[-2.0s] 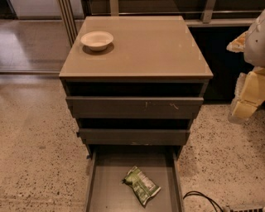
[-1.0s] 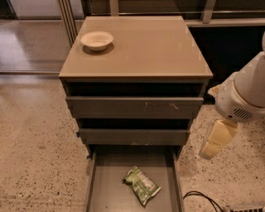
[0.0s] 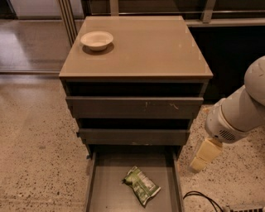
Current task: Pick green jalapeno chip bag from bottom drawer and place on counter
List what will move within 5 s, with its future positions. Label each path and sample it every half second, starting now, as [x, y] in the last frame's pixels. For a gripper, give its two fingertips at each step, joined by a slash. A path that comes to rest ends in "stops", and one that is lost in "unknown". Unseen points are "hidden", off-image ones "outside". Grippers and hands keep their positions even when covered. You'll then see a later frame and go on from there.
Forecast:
robot gripper: [193, 170]/[204, 110] [175, 176]/[187, 125] [158, 183]/[170, 141] [153, 188]/[166, 147] [148, 193]/[162, 153] [142, 199]/[158, 160] [136, 201]/[152, 168] [135, 201]/[151, 169] [130, 199]/[147, 171] [124, 198]/[142, 175] [122, 199]/[140, 176]

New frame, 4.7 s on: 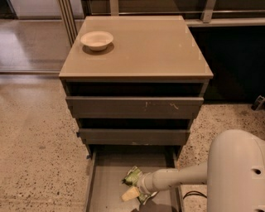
green jalapeno chip bag: [141, 185] [141, 185] [141, 185] [141, 185] [141, 185] [141, 182] [140, 180] [137, 181] [134, 182] stops
robot gripper: [123, 199]/[140, 176] [123, 199]/[140, 177] [124, 198]/[140, 180] [124, 194]/[140, 177] [124, 190]/[140, 174] [123, 189]/[138, 172] [122, 188]/[137, 172] [125, 185]/[134, 174] [126, 184]/[131, 178] [127, 184]/[131, 178] [128, 181]/[131, 176]

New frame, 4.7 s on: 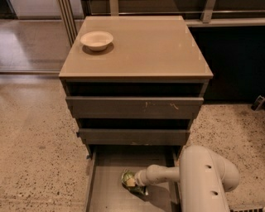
green jalapeno chip bag: [133, 183] [134, 181] [135, 178] [137, 173] [139, 162] [140, 147] [140, 143] [139, 141] [138, 134] [142, 120] [143, 116]
robot gripper: [127, 183]/[130, 178] [129, 180]/[132, 175] [131, 176]/[134, 171] [133, 172]/[136, 167] [136, 161]/[138, 155] [138, 146]/[141, 140] [138, 141]/[140, 135] [138, 139]/[140, 133] [138, 133]/[140, 126] [141, 120]/[143, 112] [142, 115]/[144, 107]

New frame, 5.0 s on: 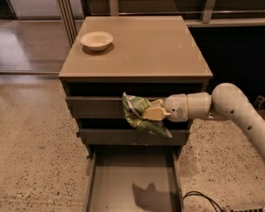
green jalapeno chip bag: [143, 116] [143, 96] [142, 76] [143, 62] [146, 60] [149, 58] [149, 63] [148, 67] [149, 58] [153, 53] [154, 53]
robot gripper: [142, 115]/[144, 107] [142, 94]/[144, 87] [141, 73]/[143, 67] [142, 59]/[144, 52] [144, 57]/[146, 51] [146, 55]/[147, 49] [144, 60]/[146, 54] [142, 64]/[145, 58] [144, 53]/[147, 48] [147, 49]/[150, 44] [148, 49]/[151, 44]

